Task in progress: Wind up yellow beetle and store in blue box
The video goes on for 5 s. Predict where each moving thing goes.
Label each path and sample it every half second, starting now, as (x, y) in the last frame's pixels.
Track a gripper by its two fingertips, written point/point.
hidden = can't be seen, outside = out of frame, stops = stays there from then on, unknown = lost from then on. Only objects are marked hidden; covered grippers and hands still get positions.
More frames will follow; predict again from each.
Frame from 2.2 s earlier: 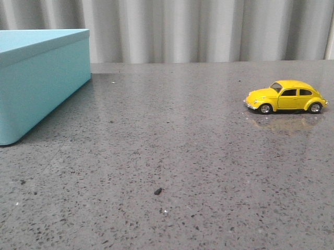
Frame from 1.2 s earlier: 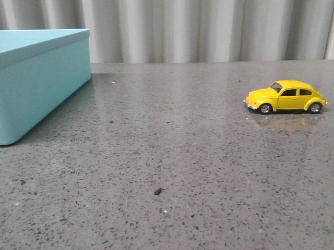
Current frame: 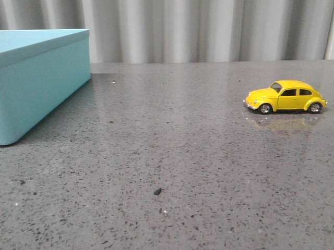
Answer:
robot's right gripper: outside outside outside outside outside outside (286, 30)/(286, 30) (268, 61)/(268, 61) (266, 79)/(266, 79) (263, 79)/(263, 79) (268, 80)/(268, 80)

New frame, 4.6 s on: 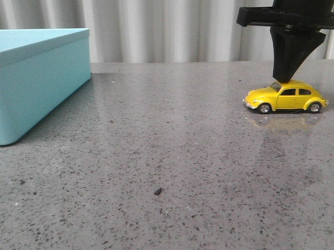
yellow toy beetle car: (285, 97) (290, 97) (310, 97) (328, 96) (333, 95) (291, 97) (184, 101) (97, 105) (88, 105) stops
robot's left gripper: outside outside outside outside outside outside outside outside outside outside (77, 5)/(86, 18)
robot's right gripper: (263, 79)/(263, 79) (269, 80)/(269, 80) (284, 82)/(284, 82) (306, 82)/(306, 82) (321, 82)/(321, 82) outside outside outside outside outside outside

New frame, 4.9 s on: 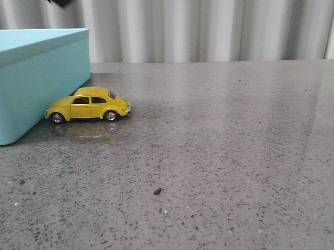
yellow toy beetle car: (88, 105) (88, 105) (88, 105) (88, 105) (88, 99) (89, 94) (90, 89) hidden hidden hidden (0, 41)
robot's left gripper: outside/(79, 5) (92, 48)/(96, 61) (100, 80)/(100, 96) (99, 82)/(99, 98) (102, 96)/(102, 112) (102, 98)/(102, 109) (108, 69)/(108, 77) outside outside outside (15, 45)/(24, 47)

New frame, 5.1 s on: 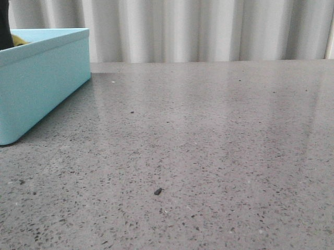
robot's left gripper: (13, 53)/(22, 55) (17, 65)/(27, 68) (19, 88)/(29, 90) (21, 89)/(34, 91) (22, 76)/(35, 78) (15, 32)/(25, 33) outside outside outside outside outside

